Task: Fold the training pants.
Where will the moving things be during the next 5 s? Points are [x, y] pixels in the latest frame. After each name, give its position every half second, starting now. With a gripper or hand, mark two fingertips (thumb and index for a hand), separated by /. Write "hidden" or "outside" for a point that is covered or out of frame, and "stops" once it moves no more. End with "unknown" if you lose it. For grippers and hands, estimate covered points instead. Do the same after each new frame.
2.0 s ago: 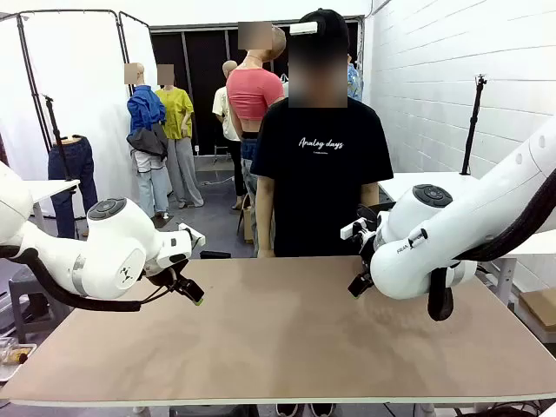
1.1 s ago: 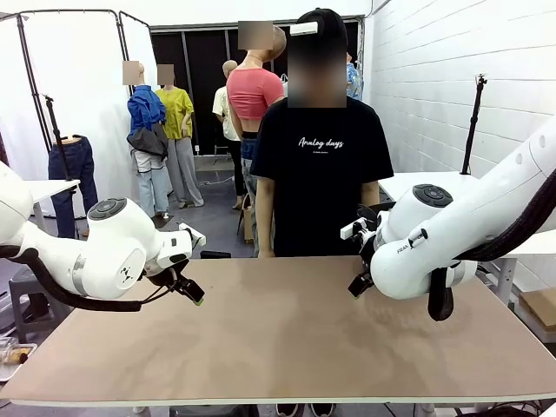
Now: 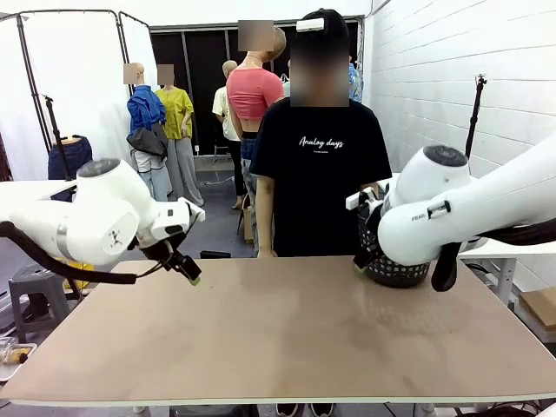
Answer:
gray training pants: [398, 246] [398, 246] [398, 246] [398, 246] [398, 246] [398, 246] [398, 246] [398, 244] [390, 215] [317, 124] [286, 154]
hand on the left: [277, 260]/[271, 273] [278, 260]/[272, 273] [279, 260]/[273, 272] [281, 258]/[276, 269] [309, 247]/[307, 257] [377, 221]/[380, 230] [396, 229]/[403, 237] [404, 227]/[413, 231] [388, 171]/[393, 185] [286, 107]/[273, 102] [269, 138]/[265, 138]
robot's left gripper: [197, 284]/[173, 270] [196, 256]/[171, 241] [191, 244]/[165, 227] stops
robot's right gripper: [385, 255]/[359, 271] [393, 225]/[365, 243] [408, 214]/[380, 234] [416, 207]/[387, 229] stops

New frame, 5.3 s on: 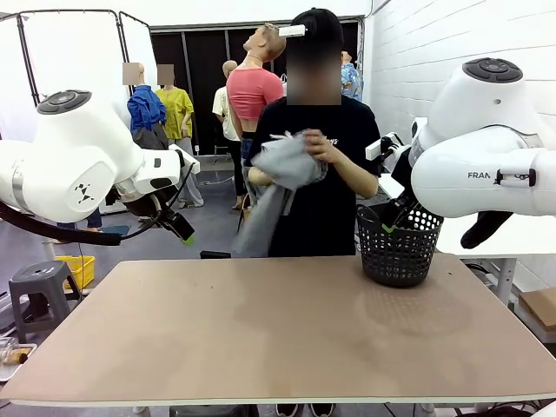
gray training pants: [275, 189] [296, 231] [285, 254] [288, 262] [290, 269] [292, 283] [292, 292] [281, 230] [281, 217] [280, 204] [291, 207]
hand on the left: [271, 171]/[278, 178] [300, 211]/[303, 223] [280, 164]/[284, 174] [262, 164]/[267, 175] [243, 164]/[249, 175] [245, 190]/[250, 201] [254, 199]/[257, 208] [215, 130]/[214, 147] [212, 106]/[213, 122] [210, 81]/[211, 98] [234, 88]/[242, 86]
hand on the right: [314, 133]/[303, 134] [304, 155]/[295, 162] [280, 161]/[278, 171] [305, 170]/[302, 182] [331, 179]/[327, 192] [333, 195]/[328, 209] [331, 203]/[328, 214] [347, 120]/[335, 133] [339, 100]/[330, 110] [332, 80]/[324, 88] [320, 85]/[312, 97]

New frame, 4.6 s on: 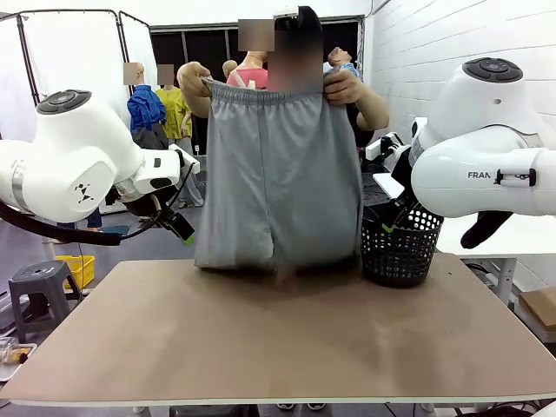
gray training pants: [280, 202] [294, 208] [295, 213] [295, 213] [289, 216] [286, 217] [286, 207] [283, 189] [280, 186] [278, 193] [279, 198]
hand on the left: [209, 76]/[211, 93] [241, 91]/[250, 84] [277, 98]/[285, 107] [280, 105]/[275, 113] [265, 113]/[266, 127] [274, 115]/[278, 129] [287, 93]/[293, 107] [287, 60]/[293, 73] [286, 58]/[293, 71] [283, 68]/[289, 81] [282, 78]/[288, 92]
hand on the right: [330, 76]/[323, 83] [317, 88]/[309, 100] [304, 102]/[294, 116] [310, 102]/[299, 114] [311, 108]/[299, 121] [309, 111]/[298, 124] [303, 140]/[293, 151] [302, 201]/[293, 210] [308, 200]/[300, 210] [308, 152]/[296, 160] [309, 130]/[298, 137]

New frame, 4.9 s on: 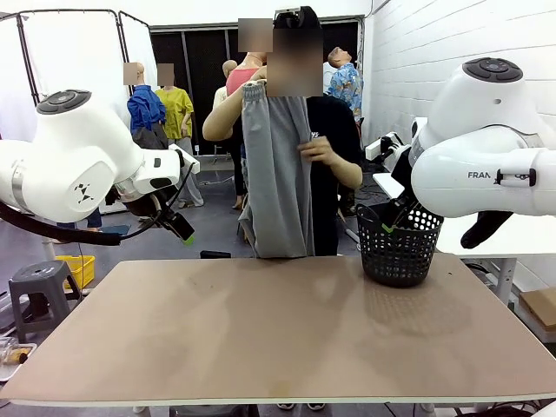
gray training pants: [278, 196] [283, 204] [288, 210] [274, 213] [266, 206] [271, 204] [278, 198] [281, 199] [284, 204] [287, 212] [289, 216]
hand on the left: [281, 74]/[288, 88] [282, 93]/[288, 109] [263, 108]/[269, 125] [271, 116]/[277, 130] [270, 103]/[272, 121] [281, 106]/[281, 129] [295, 98]/[291, 123] [306, 100]/[295, 129] [316, 107]/[298, 140] [324, 122]/[304, 154] [326, 129]/[306, 160]
hand on the right: [310, 140]/[298, 147] [307, 92]/[298, 99] [308, 108]/[304, 124] [286, 106]/[281, 130] [313, 119]/[318, 138] [339, 221]/[346, 231] [352, 242]/[357, 252] [357, 238]/[361, 250] [359, 237]/[362, 249] [357, 237]/[361, 249] [356, 241]/[360, 252]

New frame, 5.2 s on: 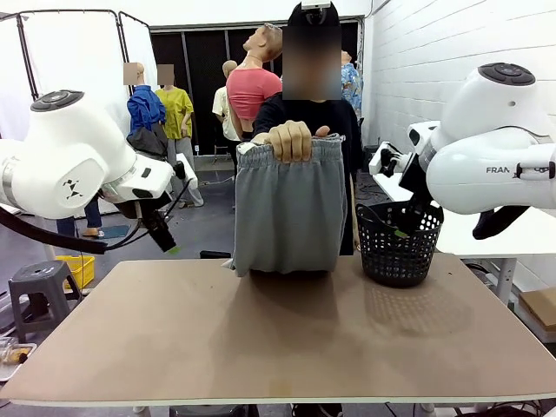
hand on the left: [327, 129]/[307, 160] [329, 131]/[309, 161] [331, 132]/[311, 161] [333, 133]/[312, 162] [332, 135]/[313, 163] [324, 142]/[314, 163] [325, 144]/[317, 163] stops
robot's left gripper: [175, 252]/[163, 226] [159, 279]/[167, 250] [158, 277]/[167, 249] [168, 271]/[179, 242] [189, 267]/[200, 239] [205, 259]/[215, 231] [224, 252]/[229, 225] [244, 236]/[244, 210] [257, 228]/[254, 203] [259, 224]/[256, 200] [269, 223]/[263, 201]
robot's right gripper: [414, 206]/[401, 236] [409, 213]/[408, 246] [409, 212]/[408, 245] [395, 219]/[396, 250] [378, 219]/[380, 248] [361, 217]/[363, 244] [350, 211]/[351, 238] [339, 207]/[344, 235] [336, 207]/[342, 235] [331, 204]/[338, 232] [324, 203]/[334, 230]

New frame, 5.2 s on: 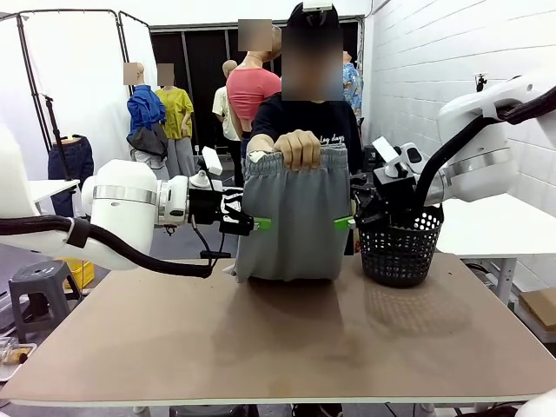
hand on the left: [323, 146]/[316, 167] [324, 148]/[316, 170] [324, 148]/[317, 169] [324, 150]/[317, 172] [325, 153]/[318, 173] [329, 150]/[318, 155] [299, 181]/[289, 183] [247, 237]/[242, 249] [248, 250]/[243, 262] stops
robot's left gripper: [271, 224]/[266, 202] [277, 217]/[272, 196] [285, 211]/[283, 196] [288, 205]/[287, 200] stops
robot's right gripper: [323, 198]/[334, 225] [314, 195]/[323, 219] [313, 194]/[320, 212] [312, 201]/[313, 206] stops

